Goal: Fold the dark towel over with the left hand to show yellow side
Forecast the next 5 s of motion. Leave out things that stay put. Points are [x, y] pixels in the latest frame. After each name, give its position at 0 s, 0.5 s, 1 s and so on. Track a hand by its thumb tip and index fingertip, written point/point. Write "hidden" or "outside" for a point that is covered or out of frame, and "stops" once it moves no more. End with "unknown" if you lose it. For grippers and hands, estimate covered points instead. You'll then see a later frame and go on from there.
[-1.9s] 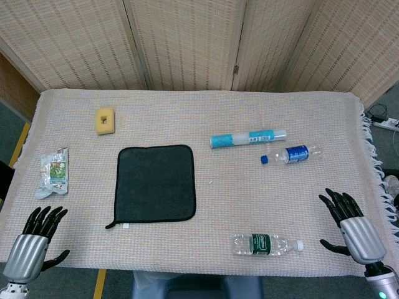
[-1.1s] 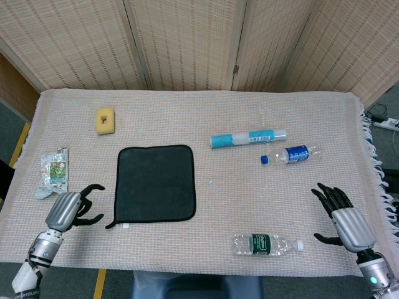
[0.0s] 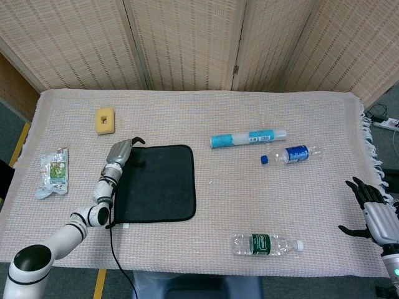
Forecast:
dark and yellow towel: [155, 184] [155, 184] [155, 184] [155, 184] [155, 184] [156, 186] [158, 190] [157, 196] [156, 200] stops
left robot hand: [145, 163]/[145, 143] [147, 154]/[148, 142] [146, 154]/[147, 145] [147, 155]/[148, 148] [145, 154]/[145, 150] [148, 157]/[148, 154] [153, 174]/[152, 171] [150, 190]/[150, 186] [149, 201]/[149, 198] [148, 205]/[149, 202] [142, 208]/[144, 204]
right robot hand: [339, 226]/[346, 181] [342, 226]/[350, 181] [342, 226]/[351, 181] [343, 226]/[352, 181] [342, 226]/[351, 181] [337, 229]/[343, 183] [332, 236]/[337, 189] [330, 241]/[332, 194] [327, 245]/[329, 198] [326, 245]/[328, 198] [325, 244]/[326, 198]

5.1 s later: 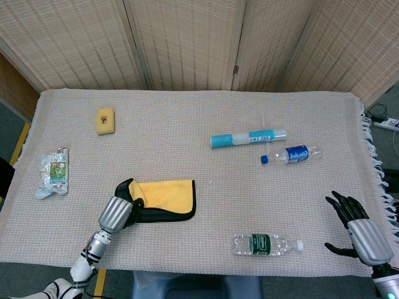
left robot hand: [141, 209]/[143, 204] [140, 217]/[149, 198] [132, 220]/[143, 192] [116, 215]/[128, 187] [115, 212]/[127, 186] [117, 208]/[128, 189] [121, 203]/[128, 194] [121, 211]/[124, 202] [125, 219]/[125, 213] [123, 222]/[122, 217] [124, 226]/[124, 220]
right robot hand: [325, 244]/[325, 197] [324, 244]/[325, 197] [324, 244]/[323, 198] [322, 245]/[322, 198] [321, 245]/[320, 199] [322, 244]/[322, 198] [323, 244]/[322, 198] [322, 244]/[320, 198] [321, 246]/[319, 200] stops

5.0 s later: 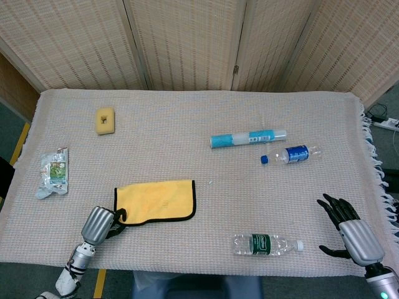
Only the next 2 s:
left robot hand: [124, 226]/[124, 220] [117, 220]/[123, 197] [115, 221]/[122, 202] [104, 207]/[110, 189] [47, 236]/[36, 196]
right robot hand: [319, 246]/[317, 200] [319, 246]/[317, 200] [320, 247]/[318, 201] [320, 244]/[319, 199] [324, 236]/[324, 191]

